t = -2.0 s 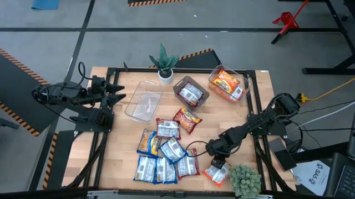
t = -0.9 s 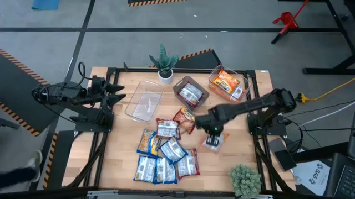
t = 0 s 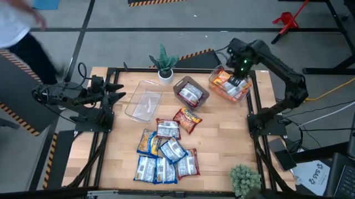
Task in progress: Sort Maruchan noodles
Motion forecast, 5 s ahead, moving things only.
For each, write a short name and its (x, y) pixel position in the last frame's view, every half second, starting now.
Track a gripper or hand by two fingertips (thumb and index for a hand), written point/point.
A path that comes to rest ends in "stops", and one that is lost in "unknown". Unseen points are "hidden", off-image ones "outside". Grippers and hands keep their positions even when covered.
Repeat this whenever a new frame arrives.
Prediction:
robot's right gripper: (237, 79)/(237, 79) (238, 78)/(238, 78) (239, 83)/(239, 83) (243, 84)/(244, 83) (234, 80)/(239, 75) (239, 69)/(244, 68) (243, 82)/(243, 82) (238, 86)/(238, 86) (236, 80)/(236, 79) (219, 69)/(219, 69) (197, 84)/(199, 82)

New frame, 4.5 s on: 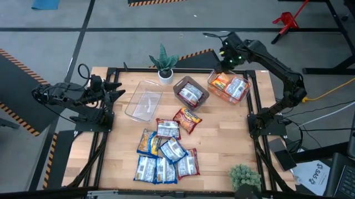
human hand: outside outside outside outside outside outside outside outside (35, 50)/(40, 54) (21, 73)/(27, 78) outside
robot's left gripper: (122, 84)/(126, 91) (123, 85)/(126, 91) (124, 89)/(127, 97) (124, 92)/(126, 99) (124, 93)/(126, 101) (124, 93)/(126, 101) (124, 93)/(126, 100) (124, 92)/(126, 100) (124, 91)/(126, 99) stops
robot's right gripper: (219, 69)/(219, 69) (197, 84)/(199, 82) (189, 116)/(193, 109) (184, 130)/(188, 121) (187, 129)/(190, 121) (187, 130)/(190, 122) (187, 128)/(192, 118) (186, 130)/(192, 120) (185, 133)/(190, 122) (181, 133)/(186, 123) (188, 126)/(193, 121)

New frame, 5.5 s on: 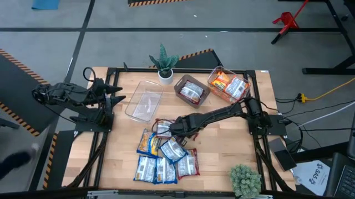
red and yellow noodle packet: (188, 128) (196, 130) (194, 129) (193, 127) (194, 126) (193, 132) (192, 136) (192, 137) (192, 137) (190, 137) (188, 137)
robot's left gripper: (123, 89)/(126, 97) (121, 87)/(125, 94) (120, 86)/(125, 91) (118, 83)/(124, 89) (116, 81)/(122, 86) (117, 82)/(122, 87) (119, 86)/(124, 92) (119, 87)/(124, 91) stops
robot's right gripper: (187, 132)/(187, 132) (182, 124)/(182, 124) (193, 141)/(196, 130) (193, 145)/(195, 133) (195, 136)/(196, 131) (190, 140)/(190, 140) (204, 142)/(205, 140) (205, 155)/(214, 152) (203, 141)/(211, 140) (194, 131)/(203, 130) (191, 132)/(196, 131)

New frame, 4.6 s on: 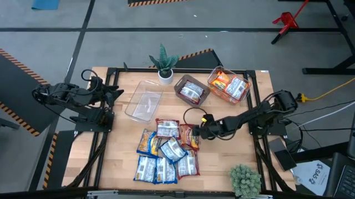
red and yellow noodle packet: (190, 137) (188, 137) (186, 137) (187, 110) (189, 92) (192, 90) stops
human hand: outside (11, 174)/(12, 181) (27, 148)/(24, 161) (44, 100)/(47, 109) (54, 65)/(60, 71) (56, 48)/(58, 53) (50, 15)/(56, 22) (30, 9)/(34, 14) outside outside outside
robot's left gripper: (119, 87)/(124, 91) (118, 85)/(123, 89) (118, 85)/(123, 89) (118, 85)/(123, 89) (118, 85)/(123, 90) (117, 84)/(123, 90) (116, 83)/(122, 88) (116, 83)/(122, 88) (118, 87)/(123, 93) (119, 93)/(124, 99) (120, 95)/(124, 101)
robot's right gripper: (193, 131)/(201, 130) (192, 132)/(195, 131) (191, 131)/(191, 131) (191, 110)/(191, 110) (198, 72)/(198, 72) (195, 79)/(195, 79) (193, 82)/(193, 82) (190, 77)/(192, 72) (184, 90)/(186, 84) (176, 135)/(179, 129) (174, 143)/(180, 135)

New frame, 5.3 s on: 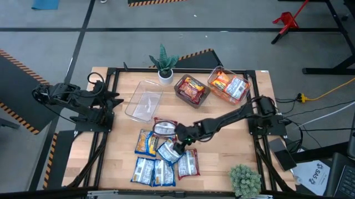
blue noodle packet: (170, 151) (170, 152) (170, 151) (161, 126) (152, 101) (148, 92) (146, 94) (150, 98) stops
robot's left gripper: (120, 95)/(124, 100) (120, 95)/(124, 100) (119, 94)/(124, 98) (119, 93)/(124, 98) (119, 92)/(124, 97) (119, 91)/(123, 96) (118, 90)/(123, 95) (118, 91)/(123, 96) (124, 113)/(126, 118) (131, 133)/(136, 137) (131, 140)/(137, 144)
robot's right gripper: (173, 148)/(179, 140) (170, 154)/(176, 146) (173, 149)/(173, 149) (163, 138)/(163, 137) (158, 90)/(158, 90) (153, 89)/(153, 89) (152, 91)/(152, 90) (150, 93)/(153, 87) (164, 129)/(164, 122) (174, 140)/(175, 132) (174, 142)/(175, 134)

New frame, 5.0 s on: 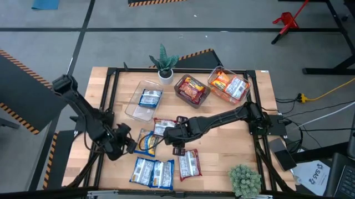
blue and yellow noodle packet: (146, 143) (146, 143) (147, 143) (148, 145) (148, 147) (150, 141) (147, 132) (144, 117) (140, 108) (141, 106) (141, 104)
robot's left gripper: (131, 140)/(137, 144) (135, 144)/(141, 146) (139, 143)/(144, 145) (143, 147)/(144, 147) (144, 148)/(144, 148) (145, 141)/(145, 141) (141, 133)/(141, 133) (137, 118)/(137, 118) (134, 112)/(134, 112) (135, 110)/(135, 110) (134, 107)/(134, 108)
robot's right gripper: (174, 142)/(175, 134) (173, 142)/(174, 135) (172, 142)/(173, 134) (171, 142)/(172, 135) (171, 135)/(174, 128) (170, 131)/(172, 123) (167, 130)/(169, 121) (148, 117)/(155, 111) (144, 109)/(151, 105) (136, 107)/(141, 105) (138, 103)/(140, 103)

